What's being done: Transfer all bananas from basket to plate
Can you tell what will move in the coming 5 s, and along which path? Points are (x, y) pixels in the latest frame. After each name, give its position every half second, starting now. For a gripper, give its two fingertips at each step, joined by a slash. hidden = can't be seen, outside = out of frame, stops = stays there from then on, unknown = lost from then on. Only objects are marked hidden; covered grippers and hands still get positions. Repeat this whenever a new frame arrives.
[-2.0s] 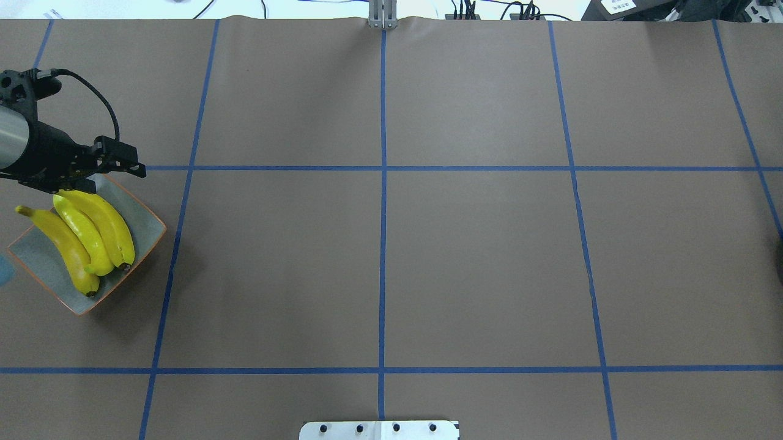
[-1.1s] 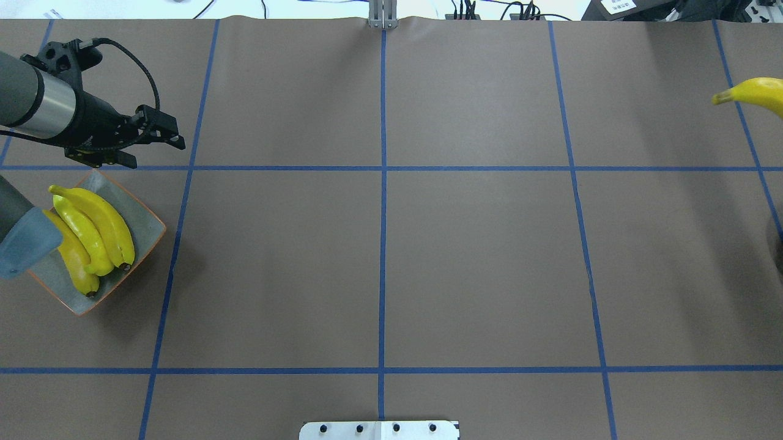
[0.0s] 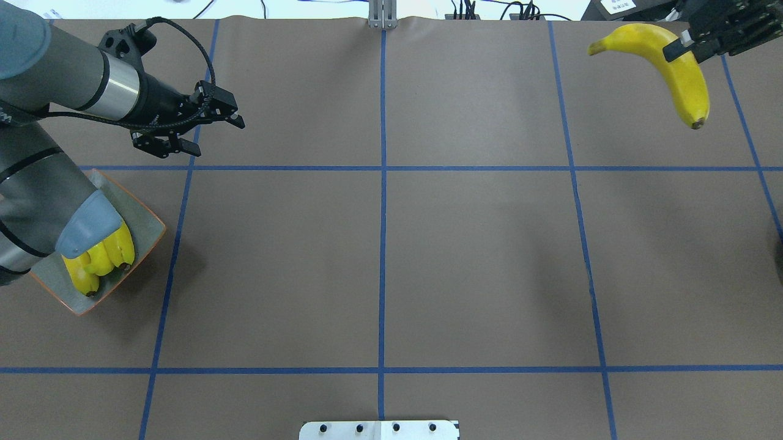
yellow banana: (667, 64) (610, 66) (520, 93) (435, 129) (409, 143) (389, 153) (384, 157) (380, 160) stops
robot's left gripper: (201, 150)/(241, 125) (203, 150)/(243, 124) (238, 150)/(275, 118) (284, 157)/(314, 114) (308, 158)/(336, 111) (342, 158)/(368, 109) (365, 154)/(389, 104) (370, 160)/(395, 111) (375, 162)/(398, 116) (376, 158)/(398, 113) (385, 152)/(402, 118)
robot's right gripper: (650, 58)/(666, 64) (569, 66)/(588, 75) (489, 99)/(506, 111) (430, 127)/(445, 142) (406, 141)/(420, 157) (390, 146)/(403, 165) (382, 147)/(394, 168) stops

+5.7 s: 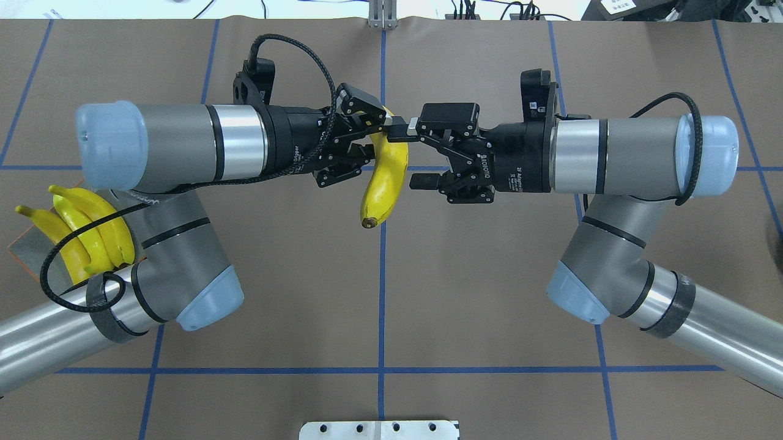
yellow banana: (384, 167) (329, 176) (219, 165) (160, 176) (122, 192) (104, 206) (112, 208) (118, 211) (119, 216) (120, 222) (120, 222)
robot's left gripper: (392, 148)/(403, 125) (350, 158)/(360, 137) (238, 159)/(250, 142) (171, 172)/(186, 158) (126, 190)/(144, 179) (102, 207)/(122, 196) (114, 206)/(133, 195) (118, 210)/(136, 198) (111, 216)/(136, 199) (93, 219)/(135, 194) (16, 200)/(67, 195)
robot's right gripper: (390, 139)/(409, 180) (434, 150)/(452, 190) (507, 155)/(526, 180) (582, 152)/(604, 166) (673, 133)/(702, 137) (728, 132)/(760, 133) (734, 138)/(766, 138) (735, 138)/(767, 139) (734, 138)/(767, 139) (744, 134)/(776, 136) (772, 125)/outside

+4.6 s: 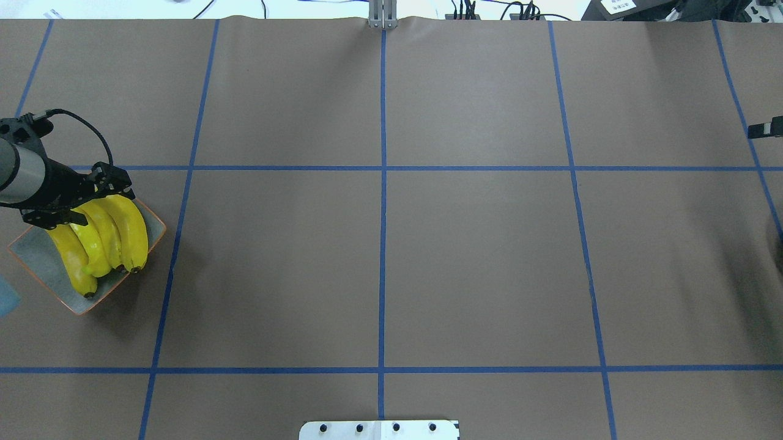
robot's left gripper: (88, 219)/(132, 195) (6, 197)/(57, 195) outside outside outside outside stops
robot's right gripper: (747, 132)/(779, 135) (775, 125)/outside outside outside outside outside outside outside outside outside outside

